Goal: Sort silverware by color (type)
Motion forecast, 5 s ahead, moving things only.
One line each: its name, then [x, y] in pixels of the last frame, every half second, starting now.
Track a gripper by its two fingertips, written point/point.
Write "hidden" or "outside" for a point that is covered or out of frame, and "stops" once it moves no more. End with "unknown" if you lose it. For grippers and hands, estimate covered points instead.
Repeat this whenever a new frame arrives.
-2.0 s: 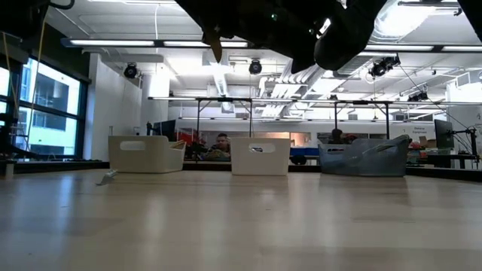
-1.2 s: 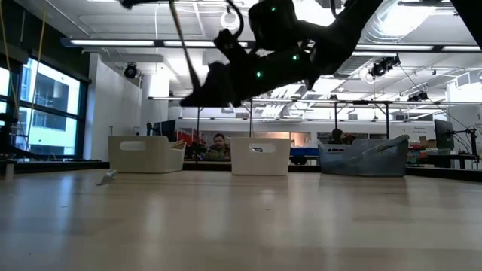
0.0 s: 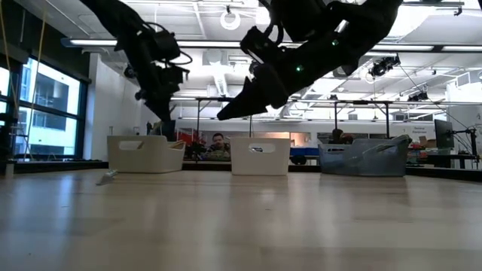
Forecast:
silver metal knife: [107, 178] [107, 178] [107, 178] [107, 178] [113, 177] [130, 175] [159, 175] [182, 176] [199, 178] stops
robot's left gripper: [167, 123]/[167, 123] [161, 111]/[164, 112] [161, 94]/[161, 94] [145, 93]/[145, 93] [145, 76]/[145, 76] stops
robot's right gripper: [218, 118]/[218, 118] [222, 124]/[222, 124] [212, 110]/[214, 111] [139, 117]/[151, 123] [95, 170]/[113, 172] [132, 194]/[134, 194] [190, 193]/[190, 193] [214, 153]/[214, 153] [228, 110]/[228, 110] [175, 162]/[181, 159] [182, 184]/[186, 183]

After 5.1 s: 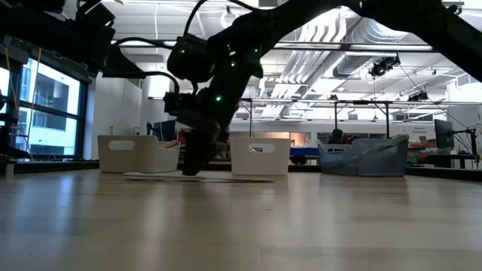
silver metal knife: [197, 178] [197, 178] [197, 178] [206, 129] [230, 110] [235, 122] [240, 132] [245, 139] [250, 146] hidden hidden
robot's left gripper: [145, 76]/[145, 76] [145, 76]/[145, 76] [145, 77]/[145, 77] [145, 77]/[145, 77] [145, 76]/[145, 76] [146, 78]/[146, 78] [146, 78]/[146, 78] [146, 76]/[146, 76] [147, 75]/[147, 75] [150, 74]/[150, 74] [158, 60]/[158, 60]
robot's right gripper: [185, 179]/[188, 178] [175, 182]/[180, 180] [182, 189]/[182, 189] [190, 127]/[190, 127] [215, 102]/[215, 102] [227, 120]/[227, 120] [227, 126]/[227, 126] [231, 137]/[231, 137] [240, 142]/[240, 142] [243, 129]/[247, 128] [256, 117]/[256, 117]

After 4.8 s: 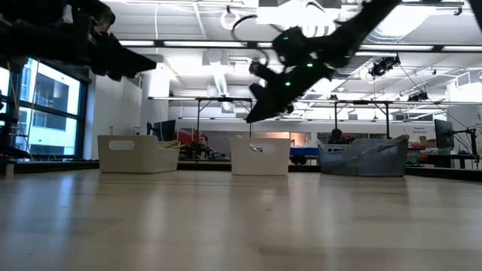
robot's left gripper: [155, 67]/[155, 67] [161, 75]/[161, 75] [158, 74]/[158, 74] [150, 67]/[150, 67] [134, 72]/[134, 72] [124, 64]/[124, 64] stops
robot's right gripper: [245, 122]/[245, 122] [277, 98]/[277, 98] [329, 85]/[329, 85] [353, 76]/[353, 76] [364, 70]/[364, 70] [368, 71]/[368, 71] [368, 62]/[368, 62] [365, 72]/[365, 72] [365, 86]/[365, 86] stops

